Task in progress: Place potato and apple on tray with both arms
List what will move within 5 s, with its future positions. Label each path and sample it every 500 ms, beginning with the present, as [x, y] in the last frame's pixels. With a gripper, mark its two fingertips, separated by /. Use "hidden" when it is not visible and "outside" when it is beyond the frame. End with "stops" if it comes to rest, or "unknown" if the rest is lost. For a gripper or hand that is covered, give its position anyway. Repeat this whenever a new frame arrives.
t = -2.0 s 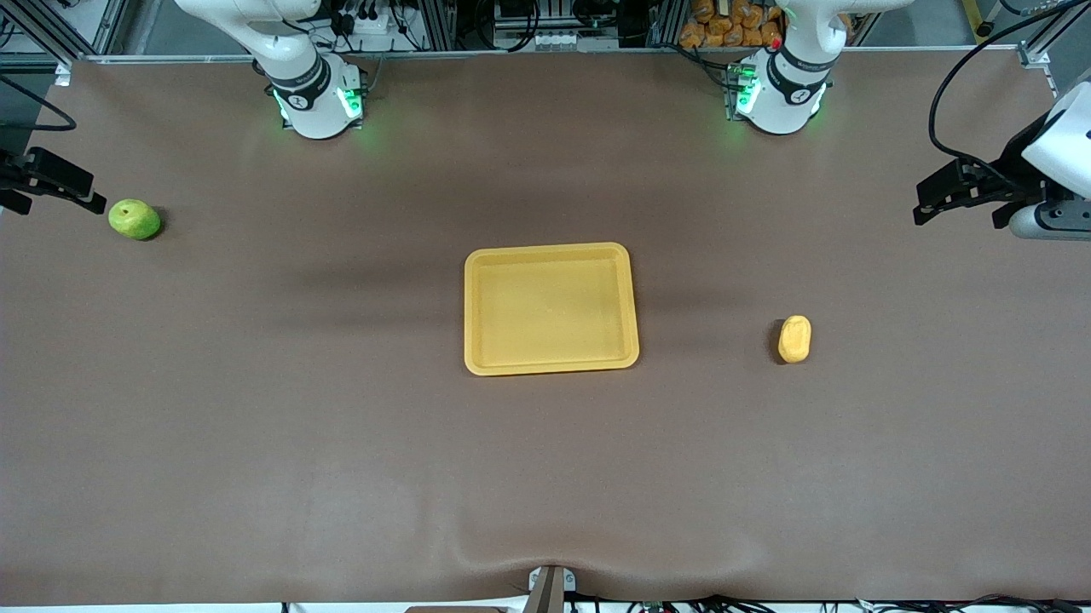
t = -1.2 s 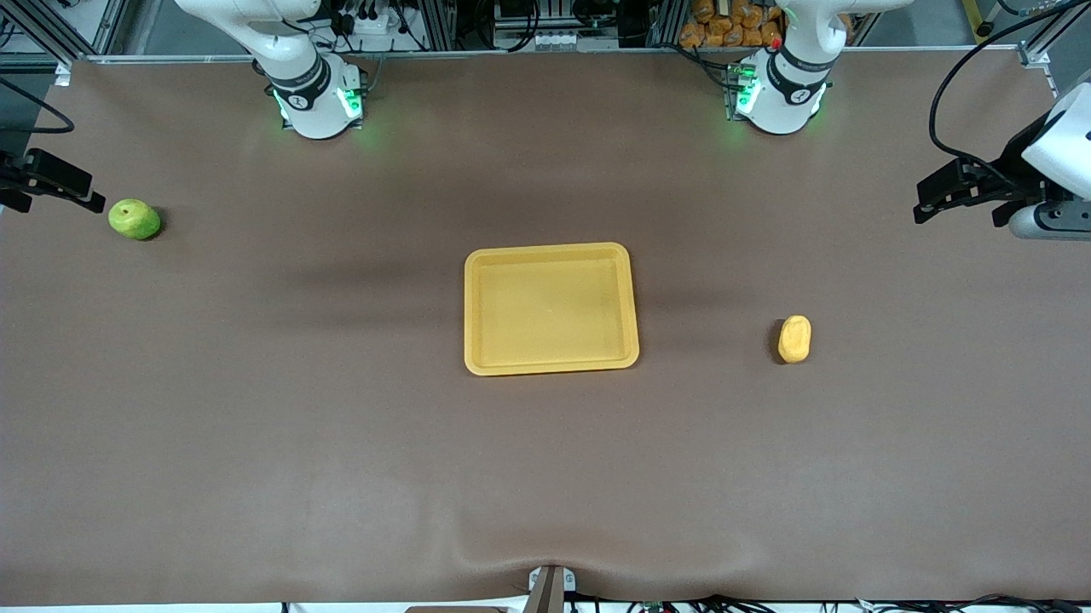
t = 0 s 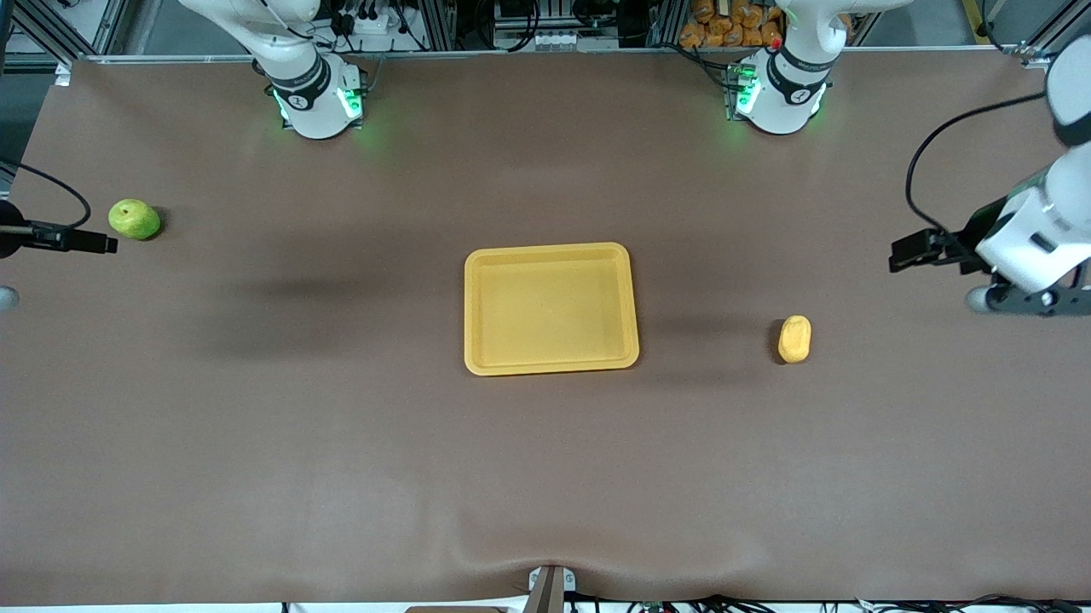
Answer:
yellow potato: [794, 339] [794, 339] [794, 339] [794, 339] [794, 339] [794, 339] [794, 339] [794, 339] [814, 347] [804, 338] [736, 324]
robot's left gripper: [900, 270]/[967, 271] [866, 305]/[926, 306] [837, 328]/[891, 329] [802, 324]/[852, 327] [795, 325]/[844, 329] [789, 332]/[836, 337] [779, 338]/[824, 344] [781, 344]/[812, 348] [795, 351]/[823, 354] [801, 346]/[832, 345] [724, 332]/[754, 327]
robot's right gripper: [56, 238]/[114, 246] [53, 241]/[104, 252] [47, 233]/[96, 244] [51, 222]/[98, 233] [68, 218]/[113, 228] [75, 211]/[117, 220] [83, 208]/[125, 217] [88, 209]/[130, 218] [87, 208]/[129, 214] [95, 211]/[136, 215] [110, 212]/[149, 216]

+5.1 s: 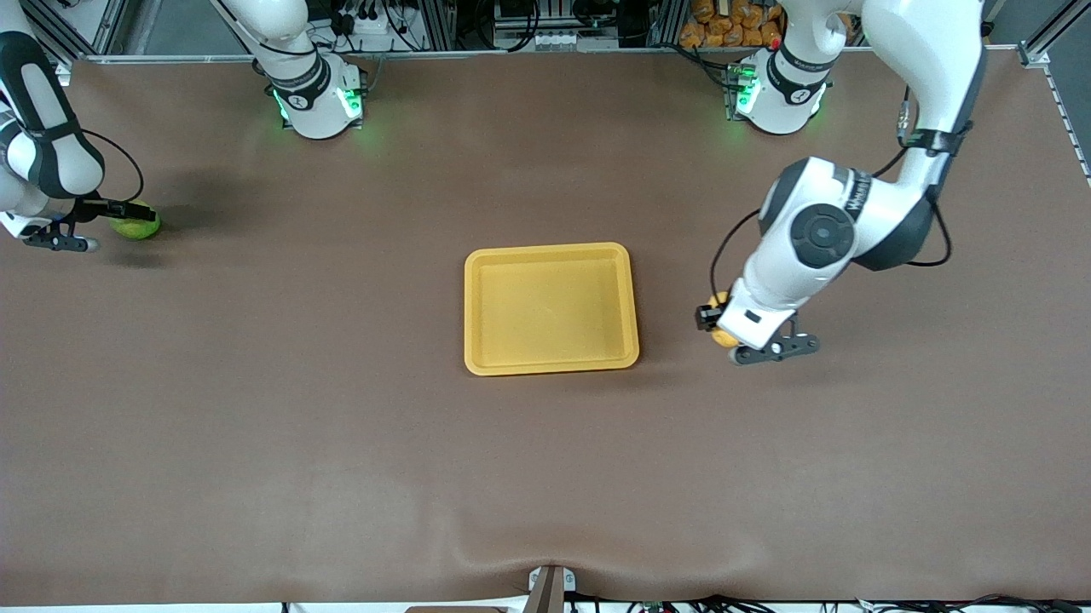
green apple: [135, 220] [133, 221] [121, 235] [124, 253] [127, 272] [163, 289] [206, 305] [253, 320] [321, 322] [392, 322] [445, 320]
yellow potato: [726, 322] [649, 315] hidden hidden [609, 298] stops
robot's left gripper: [716, 330]/[745, 325] [642, 323]/[670, 315] [581, 311]/[607, 303] [588, 313]/[613, 305] [600, 307]/[625, 298] [591, 309]/[632, 296] [599, 331]/[644, 313] [707, 387]/[753, 357] [759, 368]/[810, 338] [793, 338]/[849, 314] [850, 308]/[913, 294]
robot's right gripper: [112, 211]/[151, 216] [117, 214]/[151, 216] [103, 229]/[139, 227] [97, 255]/[136, 250] [108, 271]/[147, 264] [132, 288]/[172, 282] [180, 306]/[221, 304] [236, 313]/[278, 316] [306, 309]/[346, 319] [376, 308]/[414, 325] [452, 308]/[487, 328]

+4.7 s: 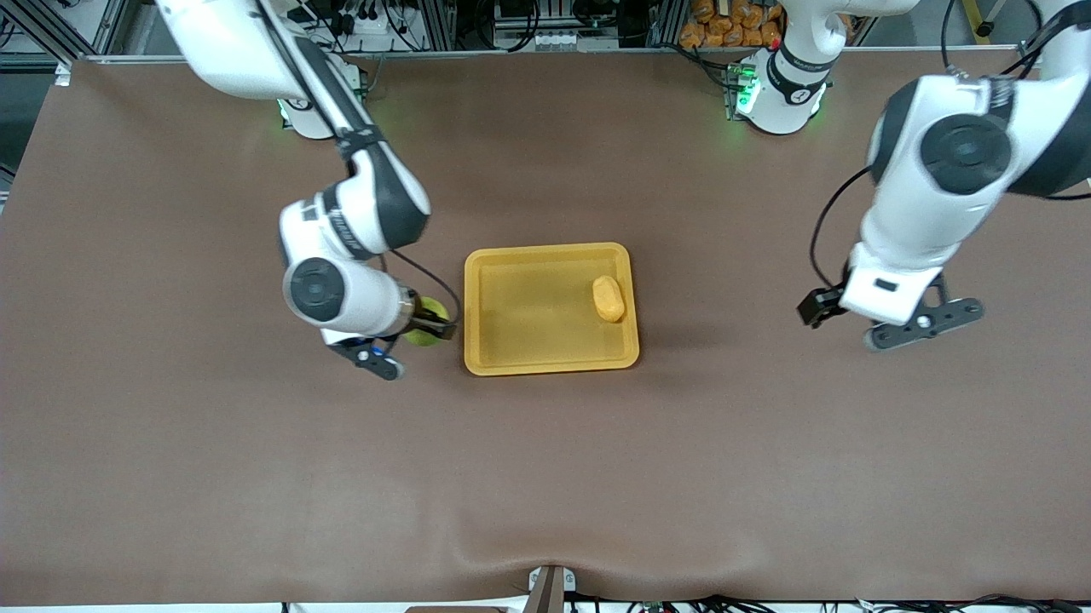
green apple: [425, 322] [459, 319] [493, 317] stops
robot's left gripper: [820, 325]/[879, 305] [859, 290]/[923, 282] [883, 236]/[950, 240] [894, 210]/[967, 218] [916, 211]/[992, 217] stops
robot's right gripper: [410, 307]/[446, 326] [467, 302]/[501, 322] [485, 300]/[518, 319] [483, 299]/[518, 319] [482, 301]/[520, 323] [455, 307]/[496, 333] [397, 323]/[437, 356] [301, 332]/[345, 363] [219, 319]/[267, 348] [108, 260]/[171, 269] [66, 199]/[137, 198]

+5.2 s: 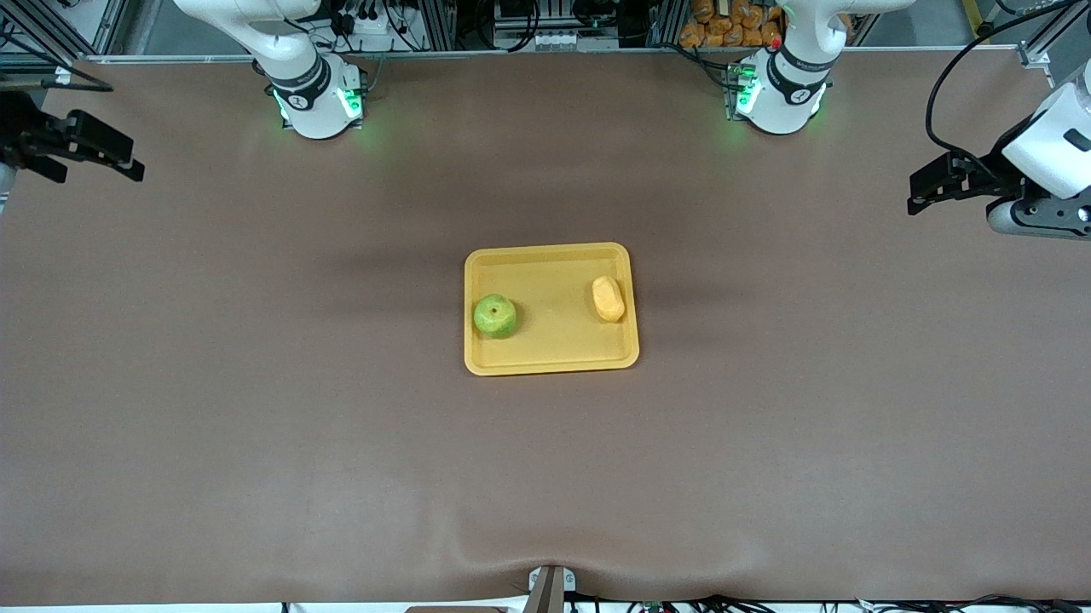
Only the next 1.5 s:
robot's right gripper: [70, 177]/[141, 175] [74, 179]/[149, 175] [26, 189]/[103, 183] [27, 190]/[104, 183]

